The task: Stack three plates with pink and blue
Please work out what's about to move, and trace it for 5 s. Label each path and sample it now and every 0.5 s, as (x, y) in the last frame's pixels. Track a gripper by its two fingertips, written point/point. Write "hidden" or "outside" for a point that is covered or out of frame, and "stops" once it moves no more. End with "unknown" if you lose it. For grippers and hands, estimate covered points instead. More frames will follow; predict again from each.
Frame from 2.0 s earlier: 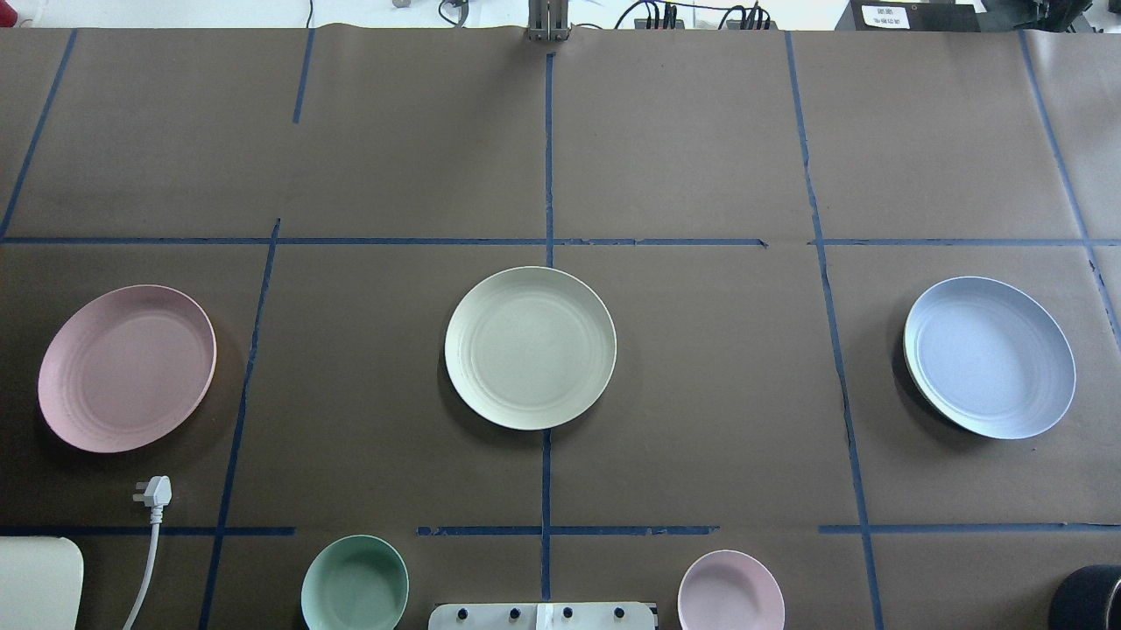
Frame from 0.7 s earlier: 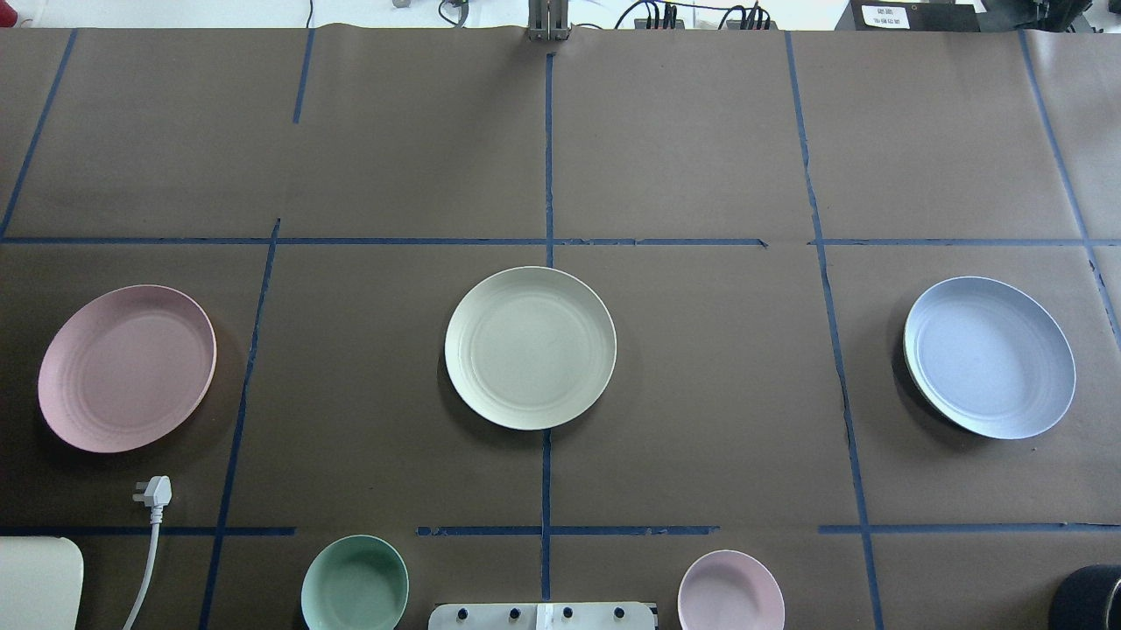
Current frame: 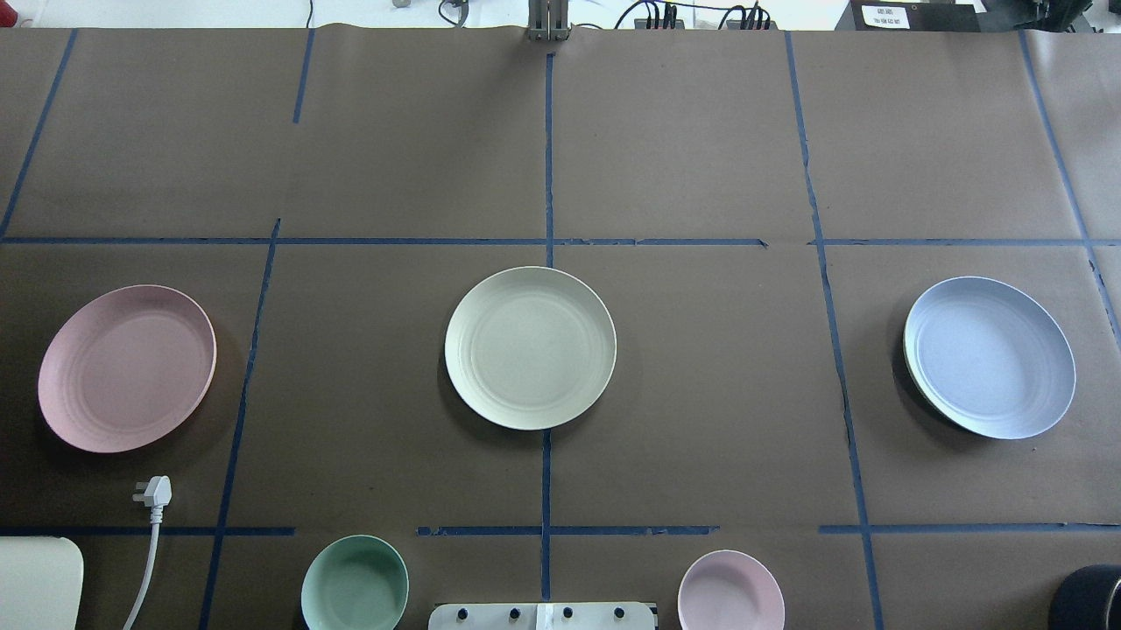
pink plate: (128, 367) (128, 367) (128, 367) (128, 367) (128, 367) (130, 367) (133, 365) (140, 362) (149, 312) (277, 230) (384, 282)
robot's left gripper: outside outside outside outside/(15, 292) (6, 338)/(64, 334) (24, 356)/(79, 353) (51, 362)/(63, 362) (53, 361)/(55, 360) (48, 324)/(50, 323) (189, 252)/(191, 251) (363, 298)/(365, 297)

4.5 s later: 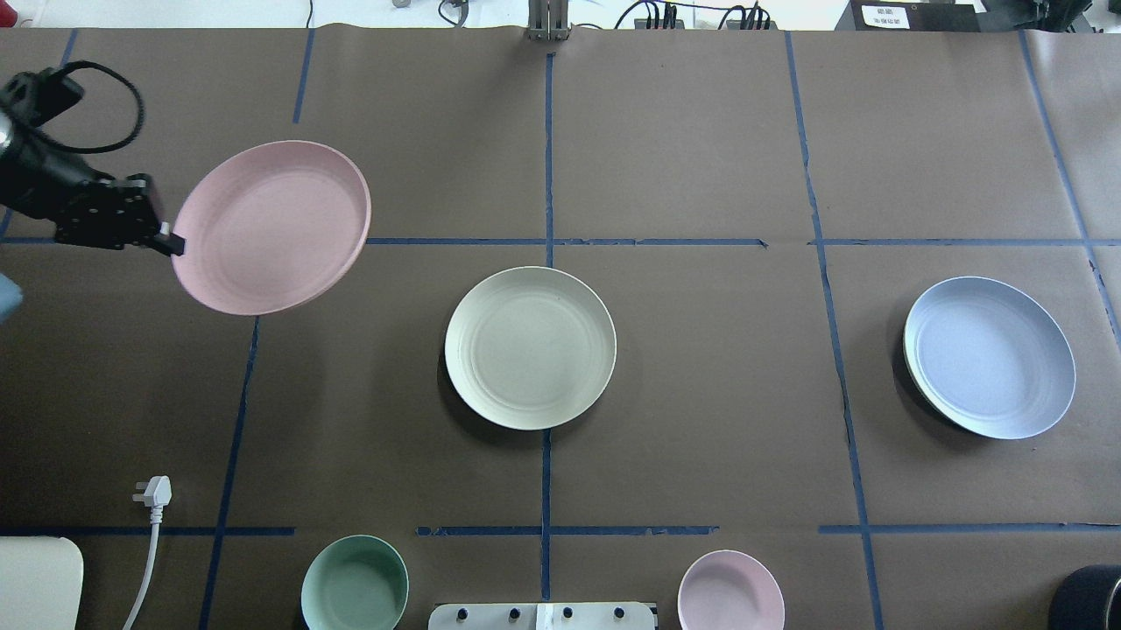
pink plate: (272, 227) (379, 280) (486, 332) (538, 353) (526, 336) (532, 346) stops
blue plate: (990, 357) (990, 357) (990, 357) (990, 357) (990, 357) (990, 357) (990, 357) (990, 357) (989, 357) (988, 357) (964, 342)
robot's left gripper: (179, 253)/(181, 252) (357, 294)/(360, 293) (432, 368)/(434, 367) (452, 376)/(455, 375) (434, 345)/(437, 344) (407, 352)/(464, 330) (365, 344)/(435, 316) (268, 321)/(345, 307) (181, 294)/(259, 287) (136, 272)/(215, 267) (65, 244)/(145, 245)
robot's right gripper: outside outside outside outside outside outside (1101, 280)/outside (1036, 312)/(1092, 322) (1023, 329)/(1078, 337) (1035, 340)/(1066, 345) (1043, 341)/(1047, 341)

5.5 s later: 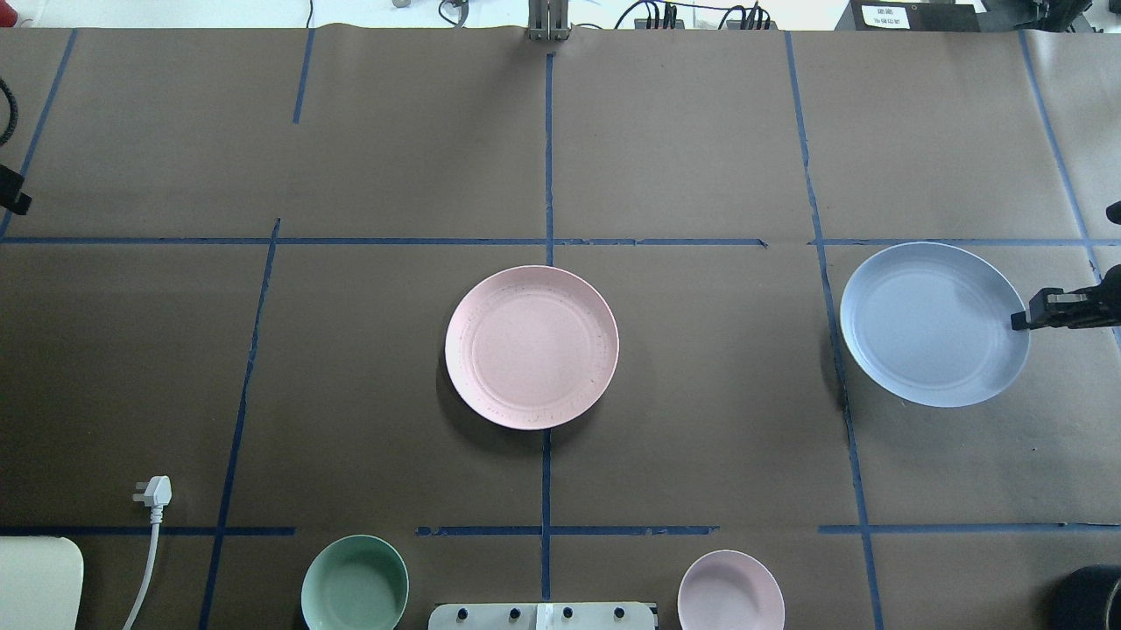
blue plate: (935, 324) (824, 289) (713, 254) (601, 267) (546, 314) (535, 333) (533, 338) stops
robot's left gripper: outside/(26, 208) outside outside outside outside outside outside outside outside outside outside
robot's right gripper: (1014, 323)/(1017, 323) (921, 257)/(924, 258) (795, 245)/(797, 246) (676, 276)/(679, 277) (627, 325)/(630, 326) (618, 336)/(621, 336) (601, 329)/(621, 333) (600, 302)/(662, 315) (695, 250)/(764, 257) (854, 213)/(924, 207) (1031, 215)/(1100, 202)

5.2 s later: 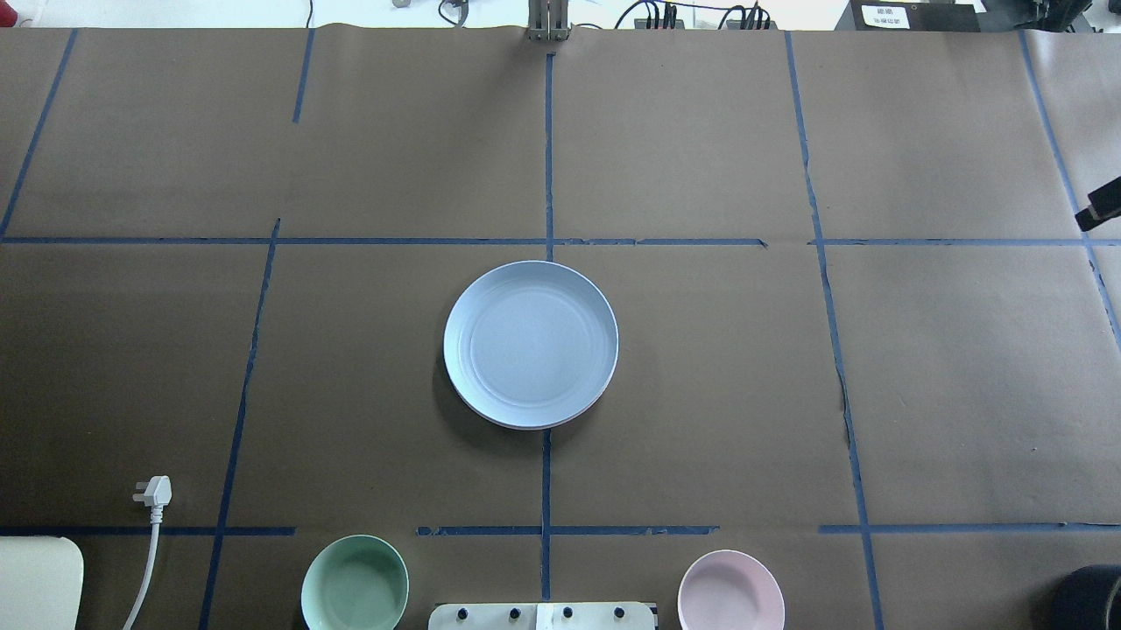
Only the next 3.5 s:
robot's right gripper: (1087, 225)/outside outside outside stops

